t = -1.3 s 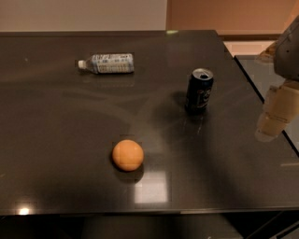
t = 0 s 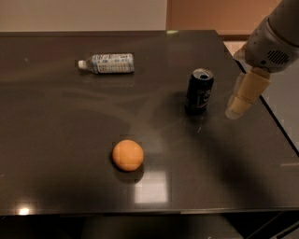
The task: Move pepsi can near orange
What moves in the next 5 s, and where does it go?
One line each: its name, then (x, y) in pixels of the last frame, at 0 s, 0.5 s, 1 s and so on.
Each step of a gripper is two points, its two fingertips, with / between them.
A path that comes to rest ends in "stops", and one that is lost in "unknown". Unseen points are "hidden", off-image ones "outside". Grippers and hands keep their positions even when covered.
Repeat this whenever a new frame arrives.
dark blue pepsi can: (199, 91) (199, 91) (199, 91) (199, 91) (199, 91) (194, 94) (188, 100) (183, 112) (177, 125) (173, 135) (171, 141)
robot gripper with beige fingers: (231, 115)/(235, 56) (219, 108)/(225, 55) (209, 104)/(215, 56) (201, 103)/(208, 63) (196, 95)/(202, 70) (194, 96)/(197, 72) (190, 101)/(190, 76) (185, 116)/(181, 88) (180, 132)/(173, 100) (177, 142)/(167, 109) (174, 148)/(164, 115)

